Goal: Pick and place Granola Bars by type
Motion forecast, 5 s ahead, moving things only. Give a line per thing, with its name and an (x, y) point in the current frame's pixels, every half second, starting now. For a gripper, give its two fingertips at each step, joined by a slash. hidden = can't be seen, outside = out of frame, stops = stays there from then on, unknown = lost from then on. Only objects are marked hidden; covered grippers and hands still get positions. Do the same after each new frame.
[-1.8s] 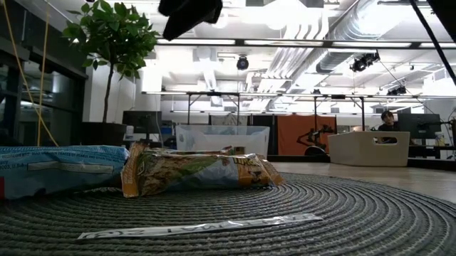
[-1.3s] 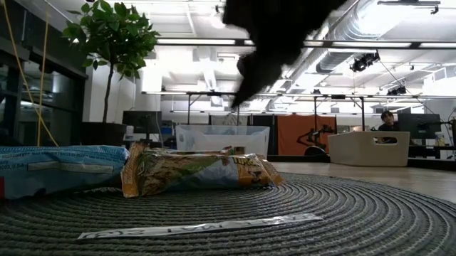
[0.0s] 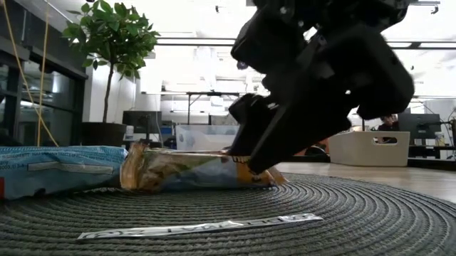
orange and light blue granola bar: (199, 171) (184, 133) (168, 94) (202, 111) (236, 99) (278, 93) (324, 112) hidden hidden hidden hidden
robot's right gripper: (250, 170)/(226, 170) (254, 184)/(236, 182) (225, 131)/(219, 135) (223, 112)/(225, 114) (251, 96)/(254, 96) (286, 81)/(290, 81) (335, 109)/(339, 108) (365, 117)/(370, 116) (364, 132)/(370, 131) (360, 146)/(366, 146) (362, 150)/(370, 150)

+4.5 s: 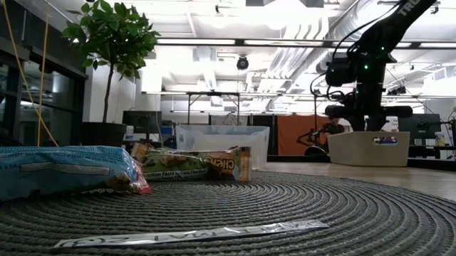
robot's right gripper: (360, 146)/(366, 146) (362, 150)/(370, 150) (356, 139)/(374, 138) (342, 88)/(357, 85) (307, 34)/(320, 37) outside outside outside outside/(228, 14) outside/(227, 19) (225, 1)/(226, 21)

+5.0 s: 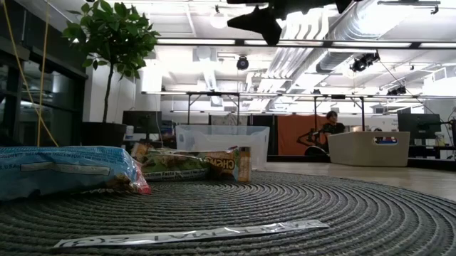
robot's right gripper: (225, 1)/(226, 21) (225, 10)/(230, 30) (226, 10)/(231, 27) outside outside/(184, 7) (179, 15)/(187, 38) (180, 17)/(188, 40) (179, 14)/(182, 33) (127, 17)/(128, 40) (154, 63)/(129, 69) (124, 78)/(112, 77)

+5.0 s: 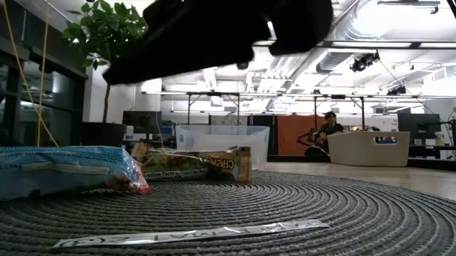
blue granola bar with red ends: (67, 171) (67, 171) (67, 171) (69, 171) (68, 171) (66, 170) (64, 92) hidden hidden (182, 36) (202, 66)
robot's right gripper: (121, 76)/(110, 76) (100, 108)/(97, 107) (101, 152)/(98, 144) (112, 167)/(108, 158) (114, 166)/(110, 161) (112, 163)/(111, 162) (104, 95)/(104, 96) outside outside (210, 33)/(211, 33) (230, 61)/(230, 62)

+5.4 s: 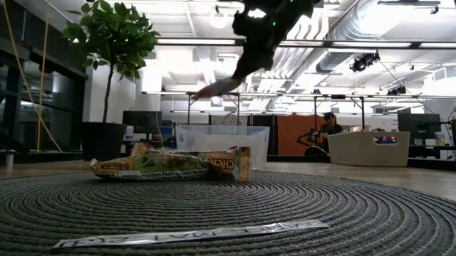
blue granola bar with red ends: (217, 88) (213, 122) (217, 138) (222, 139) hidden hidden hidden hidden hidden hidden hidden
robot's right gripper: (233, 79)/(233, 79) (228, 115)/(228, 115) (230, 127)/(230, 127) (233, 128)/(233, 128) (234, 129)/(234, 129) (224, 105)/(224, 108) (205, 51)/(204, 61) (190, 13)/(188, 28) (147, 2)/(154, 21) (104, 4)/(116, 25) (132, 110)/(138, 118)

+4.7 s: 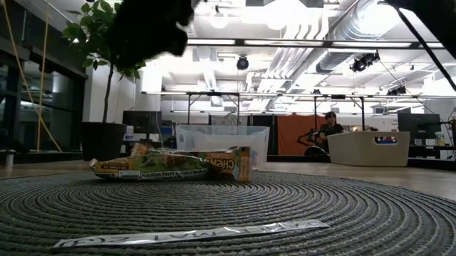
green and yellow granola bar: (153, 167) (153, 167) (153, 167) (154, 167) (154, 167) (151, 166) hidden hidden hidden hidden (335, 68)
robot's right gripper: (110, 44)/(119, 63) (131, 130)/(137, 136) (146, 169)/(151, 163) (146, 178)/(151, 172) (150, 179)/(153, 174) (150, 178)/(151, 177) (81, 63)/(85, 68) outside outside outside (317, 46)/(320, 45)

